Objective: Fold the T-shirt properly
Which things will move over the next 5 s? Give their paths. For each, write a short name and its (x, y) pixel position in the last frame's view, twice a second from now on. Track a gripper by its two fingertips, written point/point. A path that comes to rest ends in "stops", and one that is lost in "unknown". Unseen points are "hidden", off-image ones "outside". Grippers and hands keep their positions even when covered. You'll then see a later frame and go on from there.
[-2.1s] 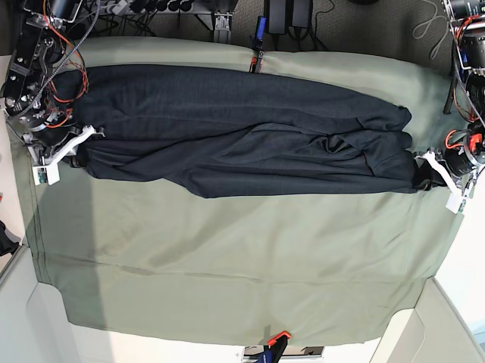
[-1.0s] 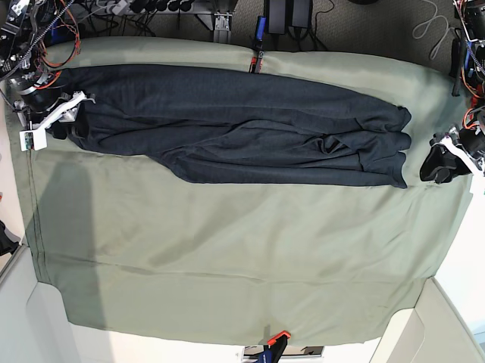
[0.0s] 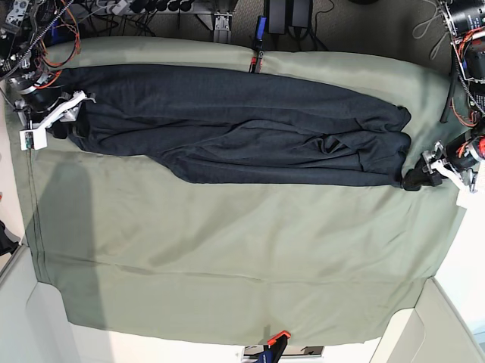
dark navy T-shirt: (236, 124) (236, 124) (236, 124) (237, 122) (237, 121) (237, 121) (236, 121) (235, 121) (245, 122) (257, 124) (244, 123)
robot's left gripper: (416, 185)/(401, 188) (395, 186)/(388, 186) (396, 180)/(395, 180) (418, 145)/(417, 145) (440, 167)/(426, 165) (416, 154)/(404, 158) (380, 146)/(369, 147) (368, 124)/(360, 123) (380, 142)/(376, 141) (423, 152)/(420, 151) (320, 148)/(316, 144)

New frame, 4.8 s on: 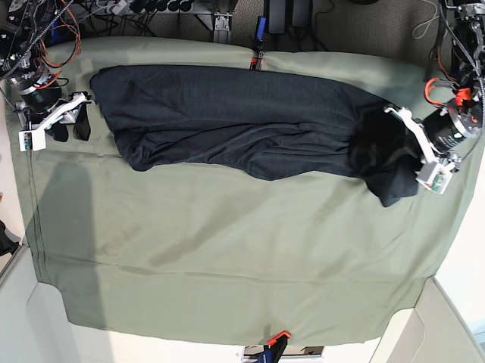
dark navy T-shirt: (252, 125) (228, 121) (226, 120) (226, 119) (227, 119) (230, 119) (225, 121) (212, 126) (204, 128) (209, 127) (213, 126)
robot's left gripper: (383, 170)/(379, 167) (268, 125)/(259, 111) (251, 106)/(237, 81) (235, 97)/(224, 73) (233, 100)/(223, 74) (289, 142)/(275, 119) (333, 172)/(316, 153) (336, 152)/(319, 134) (339, 128)/(322, 113) (337, 126)/(321, 112) (244, 73)/(243, 72)
robot's right gripper: (74, 144)/(56, 143) (75, 145)/(57, 143) (100, 137)/(74, 136) (126, 130)/(100, 131) (131, 129)/(107, 129) (156, 125)/(136, 128) (102, 144)/(100, 144) (58, 157)/(56, 157) (208, 147)/(206, 148) (286, 117)/(259, 136) (159, 218)/(159, 218)

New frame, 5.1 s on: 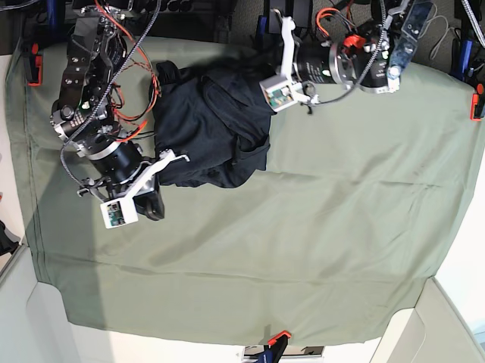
dark navy T-shirt: (214, 126) (216, 128) (218, 130) (239, 141) (261, 152) (271, 157) (271, 157) (283, 157) (292, 158) stops
robot's left gripper: (231, 59)/(231, 57) (213, 69)/(213, 67) (252, 101)/(252, 99) (287, 141)/(286, 140) (312, 158)/(311, 157) (346, 125)/(346, 124) (344, 145)/(343, 144) (304, 154)/(304, 153) (322, 187)/(321, 186) (296, 207)/(295, 206) (345, 189)/(344, 188)
robot's right gripper: (146, 220)/(146, 220) (127, 210)/(126, 210) (127, 211)/(126, 211) (127, 209)/(127, 209) (157, 188)/(157, 188) (189, 177)/(189, 177) (182, 179)/(181, 179) (241, 154)/(241, 154) (250, 158)/(249, 158) (248, 158)/(247, 158) (154, 168)/(154, 168)

